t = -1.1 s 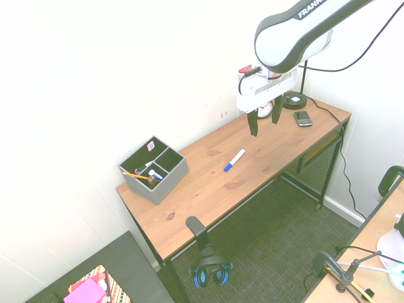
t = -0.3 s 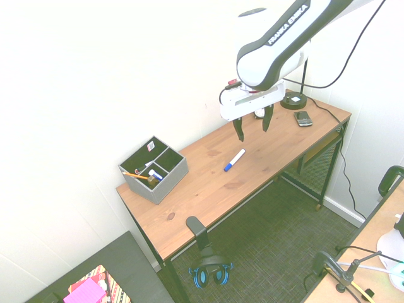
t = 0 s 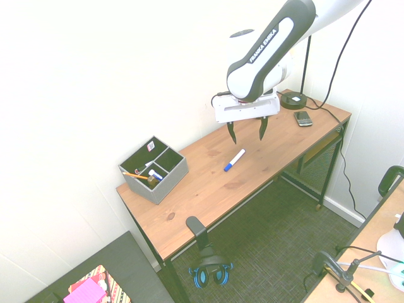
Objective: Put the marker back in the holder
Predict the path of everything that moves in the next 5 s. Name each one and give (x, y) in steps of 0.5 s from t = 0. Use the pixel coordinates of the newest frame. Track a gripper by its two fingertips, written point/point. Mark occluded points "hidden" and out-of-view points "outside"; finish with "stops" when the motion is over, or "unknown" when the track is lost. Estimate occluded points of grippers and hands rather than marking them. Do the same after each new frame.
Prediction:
white marker with blue cap: (235, 160) (235, 160) (235, 160) (237, 162) (240, 163) (240, 162) (212, 142) (185, 139) (172, 149) (167, 150) (170, 152)
robot gripper with black fingers: (235, 144)/(261, 140) (240, 150)/(264, 152) (237, 153)/(259, 157) (239, 155)/(254, 157) (241, 156)/(250, 158) (241, 155)/(245, 157) (211, 132)/(215, 133) (181, 128)/(186, 127) (167, 139)/(172, 137) (162, 141)/(167, 139) (165, 143)/(170, 141)

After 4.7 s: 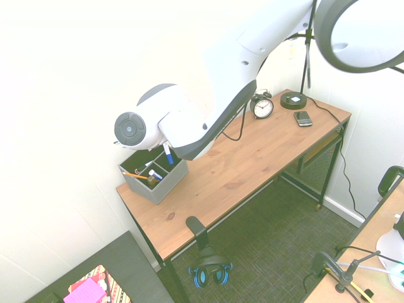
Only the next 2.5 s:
white marker with blue cap: (167, 150) (171, 153) (172, 157) stops
robot gripper with black fingers: (162, 141)/(167, 139) (166, 144)/(171, 142) (162, 149)/(179, 138) (170, 149)/(193, 132) (215, 130)/(235, 113) (249, 113)/(268, 97)

